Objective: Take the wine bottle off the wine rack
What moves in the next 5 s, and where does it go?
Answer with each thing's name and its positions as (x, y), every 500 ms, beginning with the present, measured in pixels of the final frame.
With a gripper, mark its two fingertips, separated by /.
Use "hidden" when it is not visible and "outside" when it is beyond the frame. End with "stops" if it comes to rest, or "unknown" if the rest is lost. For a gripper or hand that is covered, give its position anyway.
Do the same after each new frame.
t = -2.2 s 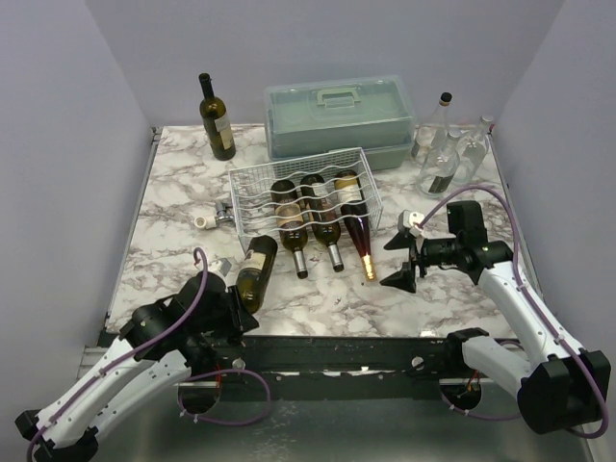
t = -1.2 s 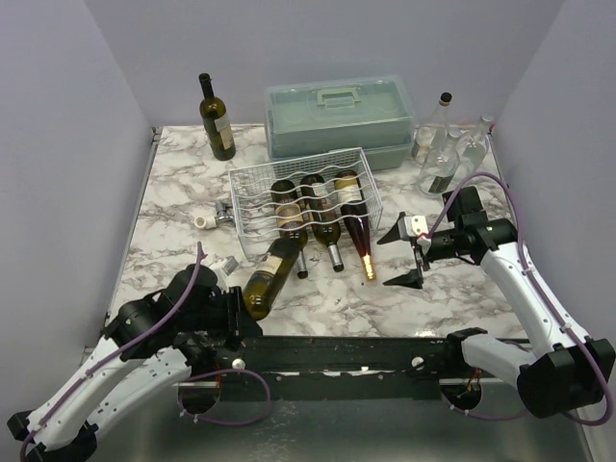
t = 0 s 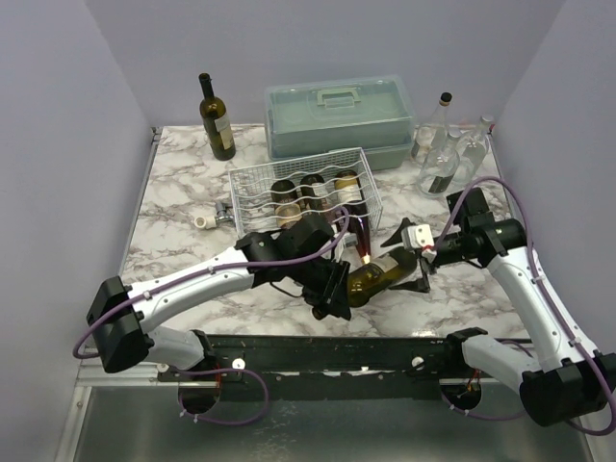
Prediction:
green wine bottle with cream label: (375, 278) (382, 286) (386, 291) (389, 294) (390, 296) (391, 296) (389, 291) stops
robot's left gripper: (342, 315)/(350, 317) (354, 316)/(361, 318) (360, 317)/(368, 319) (360, 318)/(368, 319) (358, 305)/(377, 312) (337, 278)/(357, 294) (320, 259)/(335, 280) (336, 259)/(349, 295) (349, 255)/(363, 288) (356, 256)/(368, 283) (360, 262)/(369, 280)
robot's right gripper: (389, 288)/(381, 247) (392, 305)/(381, 267) (388, 313)/(376, 276) (384, 307)/(375, 279) (385, 311)/(376, 282) (383, 313)/(376, 283) (379, 307)/(374, 279) stops

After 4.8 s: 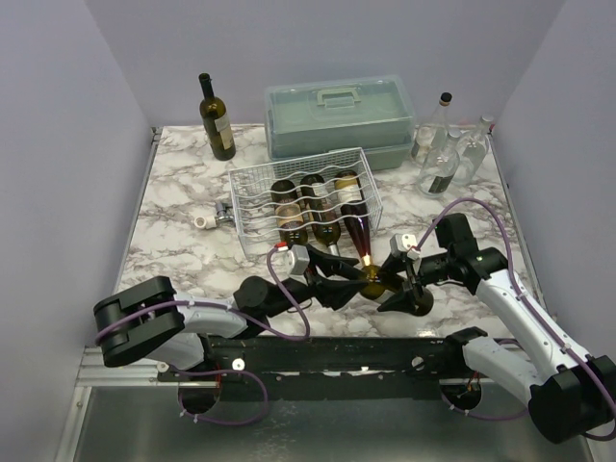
green wine bottle with cream label: (389, 289) (389, 289) (389, 289) (389, 289) (388, 288) (386, 285) (381, 283) (369, 283) (354, 284) (327, 287) (297, 273)
robot's left gripper: (359, 261)/(368, 280) (361, 262)/(368, 279) (363, 263)/(369, 278) (364, 263)/(370, 276) (364, 263)/(368, 271) (361, 259)/(366, 268) (358, 257)/(363, 265) (352, 257)/(357, 265) (336, 262)/(342, 270) (316, 265)/(322, 274) (289, 248)/(297, 256)

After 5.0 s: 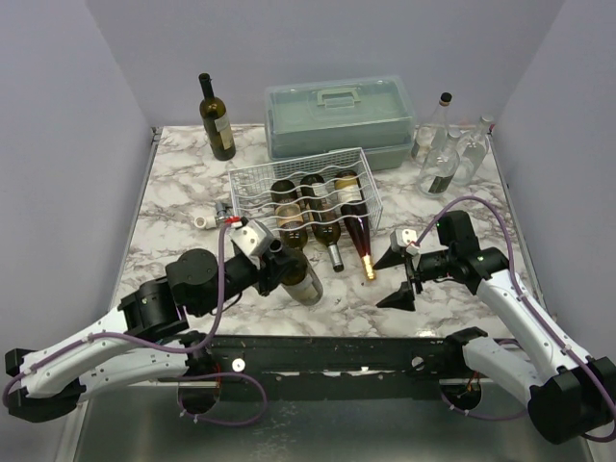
green wine bottle with cream label: (296, 273) (259, 241) (240, 196) (223, 152) (205, 138) (194, 133) (190, 131) (186, 129) (188, 138) stops
robot's left gripper: (289, 248)/(297, 257) (250, 214)/(260, 220) (230, 170)/(242, 174) (201, 120)/(214, 122) (178, 105)/(190, 104) (162, 96)/(173, 94) (158, 103)/(168, 100) (159, 99)/(169, 97) (165, 107)/(174, 105) stops

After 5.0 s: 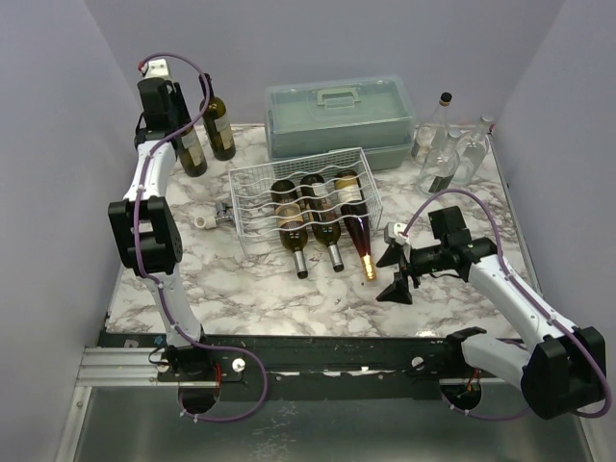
robot's left gripper: (164, 110)/(178, 107) (152, 99)/(179, 92) (138, 95)/(171, 84) (143, 120)/(172, 103) (165, 167)/(192, 146) (193, 197)/(221, 181) (214, 229)/(241, 216) (251, 243)/(283, 238) (275, 259)/(310, 253) (287, 265)/(319, 258) (291, 265)/(313, 260)

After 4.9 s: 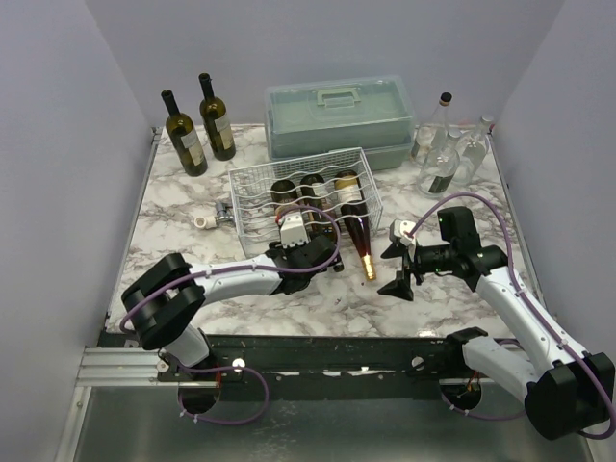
green wine bottle with brown label: (291, 221) (291, 221) (291, 221) (291, 221) (291, 224) (292, 228) (290, 235) (289, 243) (287, 251) (287, 260) (288, 270)
robot's left gripper: (291, 264)/(315, 258) (292, 264)/(309, 260) (294, 260)/(306, 257) (294, 258)/(305, 256) (295, 260)/(304, 257) (295, 266)/(304, 265) (295, 278)/(304, 276) (292, 285)/(302, 284) (286, 294)/(296, 294) (282, 304)/(292, 304) (280, 313)/(289, 314)

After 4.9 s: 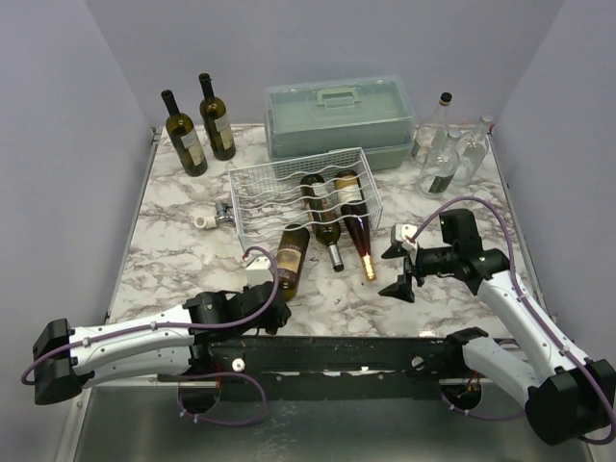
green wine bottle with brown label: (288, 268) (288, 279) (293, 283) (310, 285) (333, 290) (347, 296) (355, 302) (360, 307) (367, 303) (371, 290) (372, 276)
robot's left gripper: (280, 311)/(289, 312) (274, 323)/(283, 324) (274, 328)/(283, 330) (286, 327)/(295, 330) (312, 325)/(320, 329) (322, 330)/(330, 335) (326, 332)/(333, 337) (333, 309)/(352, 324) (325, 274)/(344, 295) (310, 245)/(329, 268) (307, 241)/(323, 267)
robot's right gripper: (379, 292)/(382, 257) (381, 299)/(379, 263) (377, 293)/(370, 256) (355, 285)/(342, 246) (354, 301)/(337, 264) (362, 313)/(343, 279) (364, 313)/(348, 285) (370, 323)/(356, 294) (373, 316)/(362, 286) (374, 309)/(368, 278) (370, 297)/(367, 269)

